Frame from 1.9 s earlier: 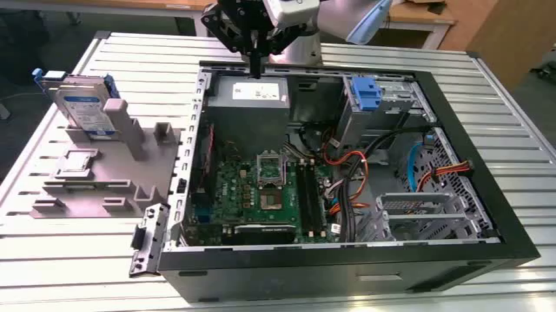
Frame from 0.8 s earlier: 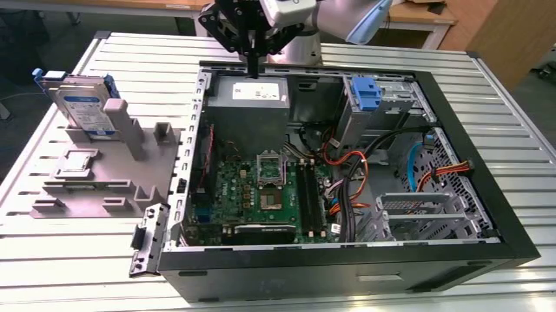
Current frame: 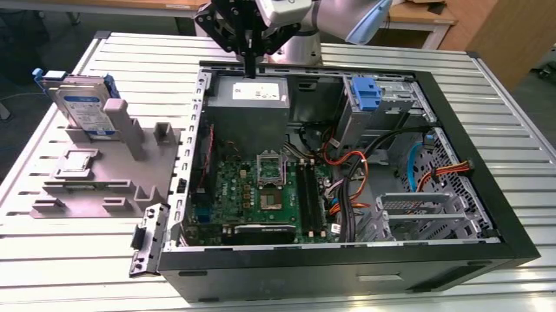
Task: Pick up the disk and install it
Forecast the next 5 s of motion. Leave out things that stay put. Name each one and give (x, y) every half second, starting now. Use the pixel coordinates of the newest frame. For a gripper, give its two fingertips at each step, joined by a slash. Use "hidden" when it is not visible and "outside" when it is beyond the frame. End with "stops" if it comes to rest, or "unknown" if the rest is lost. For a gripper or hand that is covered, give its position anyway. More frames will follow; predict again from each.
gripper: (253, 75)/(253, 75) (253, 75)/(252, 75) (252, 75)/(252, 75) (251, 75)/(251, 75) (250, 75)/(250, 75) (250, 75)/(249, 75) (249, 75)/(249, 75) (248, 75)/(248, 75) (242, 77)/(241, 77) stops

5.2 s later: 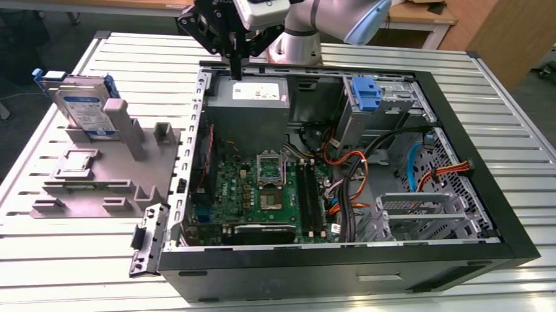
gripper: (239, 77)/(239, 77) (234, 78)/(234, 78) (233, 78)/(233, 78) (232, 78)/(232, 78) (230, 78)/(230, 78) (227, 78)/(227, 78) (225, 78)/(225, 78) (223, 78)/(223, 78) stops

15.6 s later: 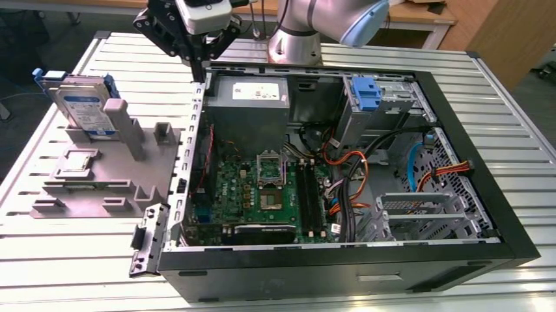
gripper: (203, 79)/(203, 79) (202, 79)/(202, 79) (201, 80)/(201, 80) (200, 80)/(200, 80) (199, 80)/(199, 80) (199, 80)/(198, 80) (198, 80)/(198, 80) (195, 80)/(194, 80) (186, 82)/(186, 82) (183, 82)/(183, 82) (179, 82)/(179, 82)

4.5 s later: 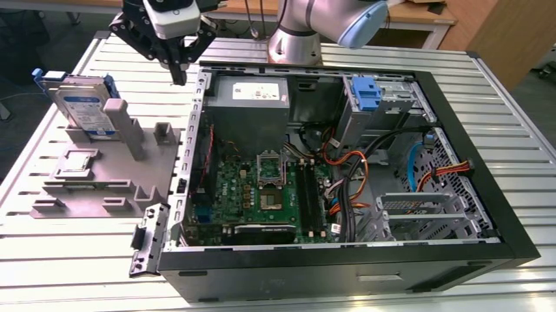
gripper: (183, 82)/(183, 82) (179, 82)/(179, 82) (178, 82)/(178, 82) (176, 83)/(176, 83) (173, 83)/(172, 82) (170, 83)/(170, 83) (167, 83)/(167, 83) (165, 83)/(165, 83) (163, 83)/(163, 83) stops

